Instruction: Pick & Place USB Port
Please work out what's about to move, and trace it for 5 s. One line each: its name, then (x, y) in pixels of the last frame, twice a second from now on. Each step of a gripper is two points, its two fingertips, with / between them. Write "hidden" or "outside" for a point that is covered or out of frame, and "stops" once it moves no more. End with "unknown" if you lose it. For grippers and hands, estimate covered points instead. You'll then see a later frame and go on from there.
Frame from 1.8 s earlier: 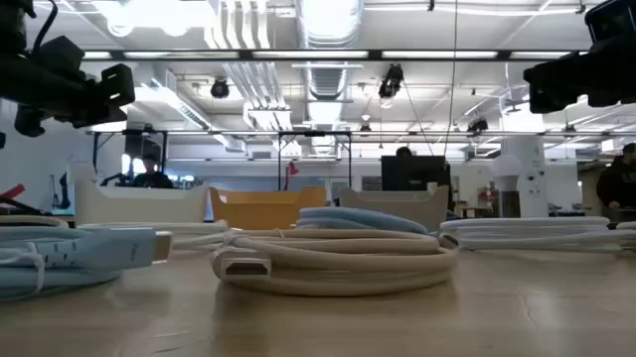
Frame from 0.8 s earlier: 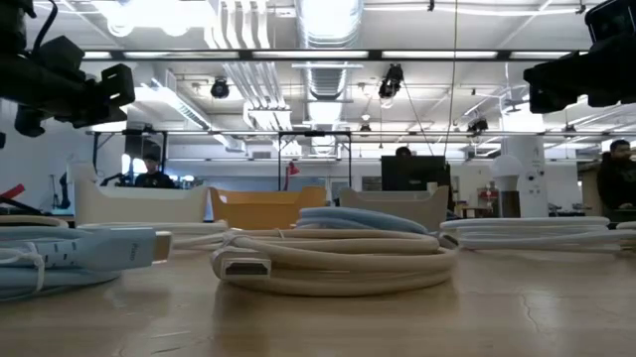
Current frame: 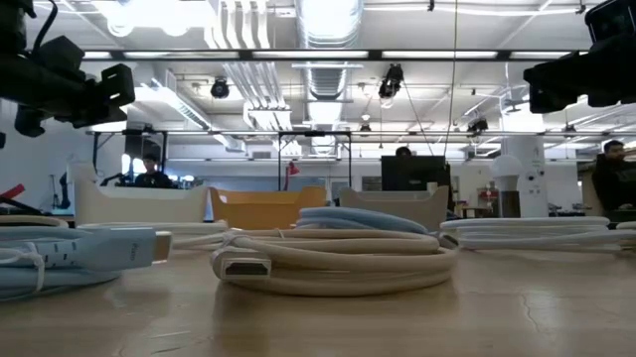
robot's right gripper: (533, 72)/(526, 75) (533, 72)/(526, 75) (533, 72)/(526, 75) (533, 72)/(526, 75) (533, 72)/(526, 75) (533, 72)/(526, 75) (533, 72)/(526, 75) (533, 72)/(526, 75) (533, 72)/(526, 75) (532, 65)/(525, 70) (527, 16)/(521, 22)

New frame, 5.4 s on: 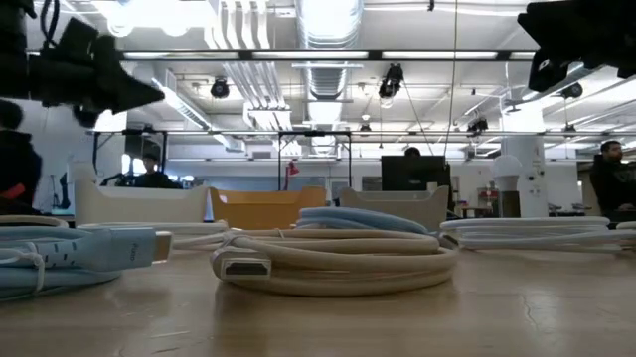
white coiled cable: (154, 236) (154, 236) (154, 236) (154, 236) (157, 235) (163, 233) (168, 231) (181, 190) (181, 154) (156, 142) (144, 166)
robot's left gripper: (165, 102)/(165, 102) (167, 64)/(167, 64) (171, 57)/(165, 45) (187, 94)/(180, 86) (194, 168)/(188, 166) (194, 223)/(190, 227) (195, 245)/(191, 250) (202, 199)/(202, 200) (188, 109)/(189, 111) (152, 118)/(153, 121) (146, 140)/(148, 143)
robot's right gripper: (523, 11)/(517, 18) (498, 18)/(486, 34) (462, 6)/(452, 22) (396, 48)/(394, 61) (379, 101)/(380, 109) (375, 121)/(376, 127) (372, 113)/(374, 121) stops

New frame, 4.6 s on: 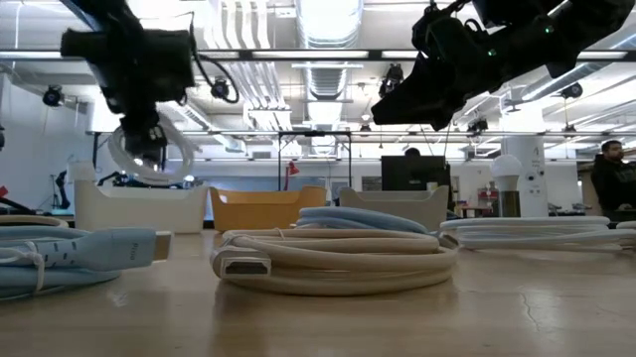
white coiled cable: (151, 151) (142, 169) (137, 187) (139, 188) (143, 186) (143, 192) (144, 192) (140, 188) (140, 187) (137, 193) (134, 201)
robot's left gripper: (148, 124)/(150, 127) (141, 144)/(143, 147) (115, 169)/(118, 172) (123, 159)/(132, 170) (145, 144)/(154, 157) (151, 160)/(158, 172) (151, 161)/(158, 172) (144, 161)/(148, 171) (155, 144)/(158, 152) (152, 126)/(155, 134) (169, 151)/(171, 153)

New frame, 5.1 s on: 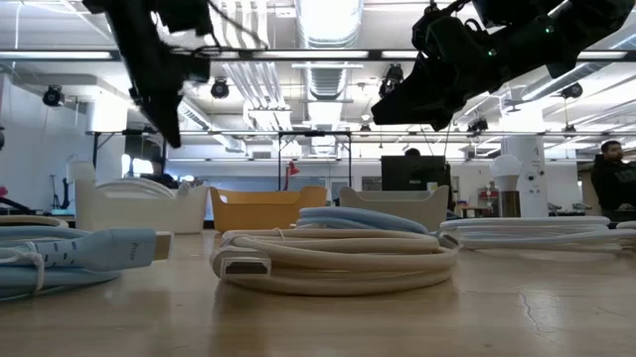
loosely coiled beige cable: (8, 236) (8, 236) (8, 236) (57, 211) (105, 186) (217, 74) (258, 106) (277, 152) (276, 183) (275, 195) (275, 200)
blue coiled cable: (35, 263) (35, 263) (35, 263) (66, 264) (97, 265) (125, 261) stops
beige coiled cable: (335, 262) (335, 262) (335, 262) (342, 262) (350, 262) (375, 260) stops
robot's left gripper: (178, 147)/(179, 147) (119, 136)/(107, 131) (37, 207)/(20, 209) (11, 248)/outside (142, 155)/(141, 155) (206, 51)/(207, 51) (243, 89)/(244, 89) (254, 147)/(255, 148) (259, 174)/(261, 176) (255, 171)/(261, 178) (255, 157)/(266, 169)

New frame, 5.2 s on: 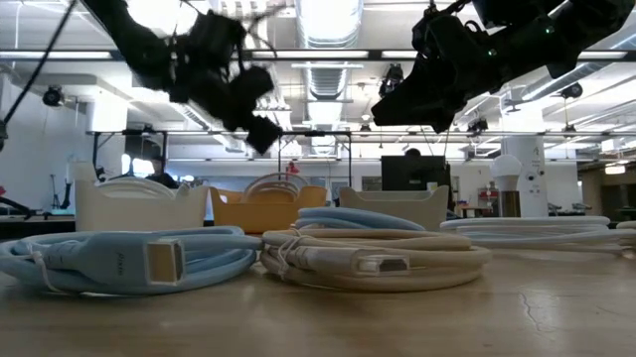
blue coiled cable: (365, 228) (365, 228) (362, 229) (357, 231) (343, 233) (394, 136) (398, 121) (400, 175) (391, 193) (388, 203) (385, 205)
robot's left gripper: (259, 130)/(270, 141) (250, 84)/(260, 91) (243, 85)/(252, 90) (240, 90)/(249, 95) (239, 92)/(247, 98) stops
robot's right gripper: (372, 114)/(374, 122) (367, 111)/(369, 122) (342, 181)/(345, 189) (324, 213)/(328, 220) (327, 248)/(328, 249) (375, 143)/(375, 143) (377, 132)/(378, 131) (381, 183)/(382, 182) (371, 209)/(372, 208) (364, 197)/(369, 192) (365, 205)/(372, 200)

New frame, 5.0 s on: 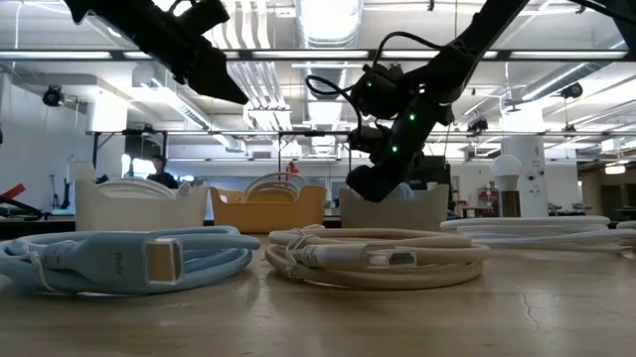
blue coiled cable: (122, 260) (122, 260) (122, 260) (122, 260) (122, 260) (124, 259) (153, 249) (252, 217) (268, 207) (285, 197) (291, 193)
beige coiled cable: (377, 258) (377, 258) (377, 258) (377, 258) (377, 258) (377, 258) (386, 257) (422, 252) (425, 251) stops
robot's left gripper: (237, 95)/(245, 101) (237, 96)/(245, 101) (251, 103)/(250, 95) (207, 160)/(196, 140) (221, 187)/(196, 172) (206, 255)/(180, 258) (210, 251)/(203, 253) (267, 183)/(267, 186) (279, 158)/(280, 162) (279, 154)/(281, 157) (284, 147)/(287, 150)
robot's right gripper: (365, 205)/(372, 200) (345, 164)/(352, 163) (331, 149)/(338, 150) (324, 154)/(331, 157) (322, 154)/(330, 157) (320, 152)/(328, 155) (320, 151)/(328, 155) (285, 120)/(294, 129) (292, 158)/(302, 158) (305, 172)/(313, 171) (311, 175)/(313, 175)

